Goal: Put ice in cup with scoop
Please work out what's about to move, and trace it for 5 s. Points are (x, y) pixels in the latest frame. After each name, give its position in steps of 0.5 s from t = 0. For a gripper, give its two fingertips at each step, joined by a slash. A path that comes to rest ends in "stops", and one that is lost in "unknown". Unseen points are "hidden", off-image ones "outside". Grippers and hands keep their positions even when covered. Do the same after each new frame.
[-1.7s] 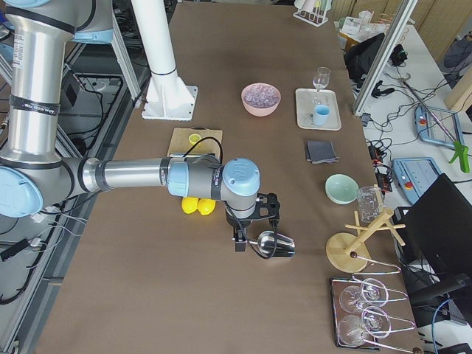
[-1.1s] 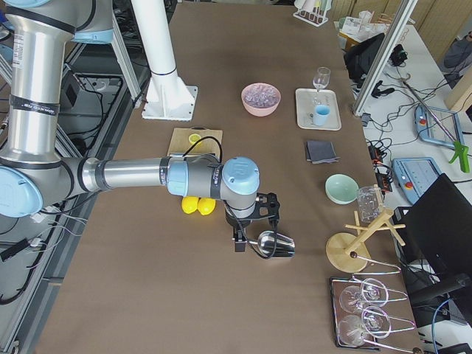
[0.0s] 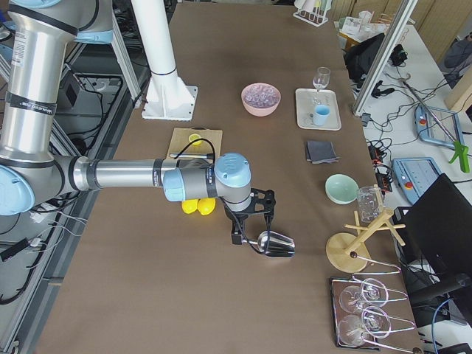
metal ice scoop: (269, 243) (269, 243) (269, 243) (269, 243) (269, 243) (269, 243) (270, 240) (272, 235) (273, 230) (277, 202) (276, 173)
robot's left gripper: outside/(272, 2) outside/(273, 4) (279, 11)/(273, 18) (279, 30)/(270, 35) (277, 45)/(265, 49) (268, 61)/(254, 62) (265, 71)/(251, 71) (264, 77)/(249, 77) (263, 85)/(248, 84) (263, 87)/(248, 87) (263, 90)/(248, 91)
robot's right gripper: (242, 215)/(239, 240) (243, 220)/(239, 244) (243, 227)/(238, 250) (244, 228)/(239, 249) (244, 231)/(240, 252) (242, 234)/(239, 249) (241, 238)/(239, 246) (241, 239)/(241, 244) (244, 228)/(244, 233) (248, 208)/(250, 213) (255, 183)/(258, 187)

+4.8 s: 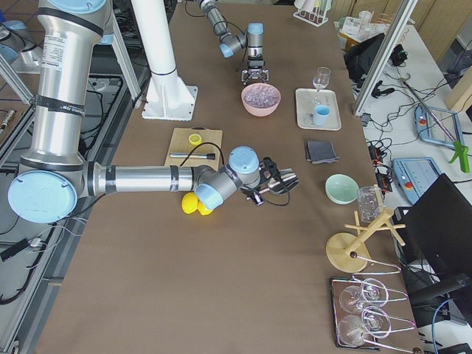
metal ice scoop: (279, 184) (273, 161) (268, 139) (262, 118) (261, 108) (260, 98) stops
robot's right gripper: (252, 196)/(254, 200) (253, 168)/(256, 172) (247, 158)/(251, 161) (249, 133)/(254, 135) (253, 111)/(258, 112) (254, 101)/(259, 102) (253, 101)/(258, 102) (255, 99)/(259, 100) (255, 99)/(260, 99) (253, 100)/(257, 100) (252, 101)/(256, 102)

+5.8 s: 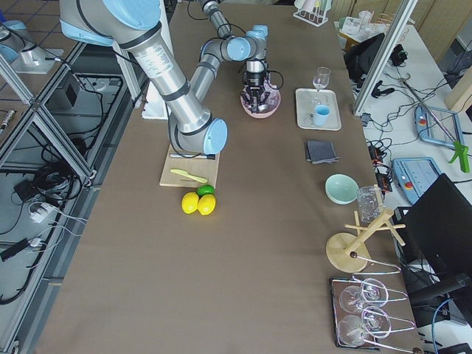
metal ice scoop: (259, 101) (259, 101) (260, 101) (260, 100) (260, 99) (261, 98) (262, 96) (262, 95) (262, 94) (263, 91) (272, 95)
clear ice cubes: (264, 97) (265, 97) (266, 96) (268, 95) (269, 94) (270, 93) (270, 92) (270, 91) (269, 90) (270, 88) (279, 91)
robot's right gripper: (252, 113)/(257, 114) (250, 115)/(255, 115) (251, 114)/(255, 115) (250, 115)/(254, 115) (251, 115)/(255, 115) (250, 112)/(254, 112) (251, 111)/(254, 112) (251, 108)/(254, 110) (251, 107)/(254, 108) (252, 105)/(255, 107) (260, 106)/(264, 108)

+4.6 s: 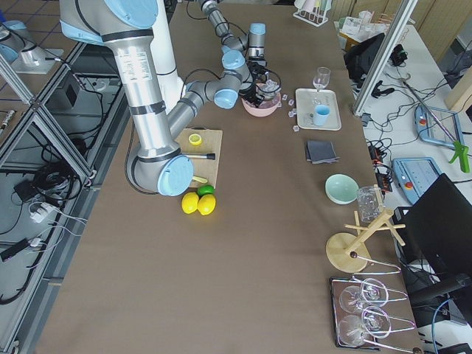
metal ice scoop: (264, 91) (274, 96) (288, 103) (298, 108) (303, 109) (308, 110) (310, 109) (311, 109) (310, 107) (306, 119) (299, 141)
clear ice cubes: (271, 87) (282, 93) (294, 100) (304, 106) (310, 107) (316, 109) (318, 110) stops
robot's left gripper: (262, 92)/(247, 91) (261, 88)/(246, 88) (262, 78)/(247, 77) (267, 66)/(254, 67) (273, 49)/(264, 52) (277, 35)/(270, 39) (280, 11)/(277, 16) outside/(278, 2) outside outside outside
robot's right gripper: (253, 105)/(257, 106) (263, 107)/(266, 109) (276, 114)/(279, 116) (287, 116)/(290, 118) (293, 115)/(296, 117) (295, 113)/(297, 115) (295, 112)/(298, 114) (298, 111)/(301, 114) (298, 110)/(301, 112) (296, 112)/(299, 115) (281, 135)/(283, 139)

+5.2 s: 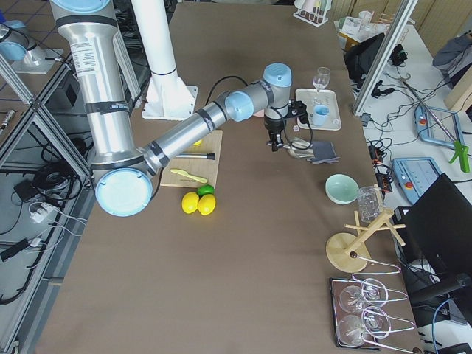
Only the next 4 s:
metal ice scoop: (296, 148) (283, 185) (273, 213) (268, 227) (266, 229) stops
robot's right gripper: (273, 146)/(275, 150) (254, 183)/(255, 188) (246, 211)/(246, 216) (243, 221)/(243, 226) (242, 224)/(241, 231) (240, 213)/(240, 235) (239, 217)/(241, 240) (230, 224)/(231, 250) (227, 226)/(227, 253)

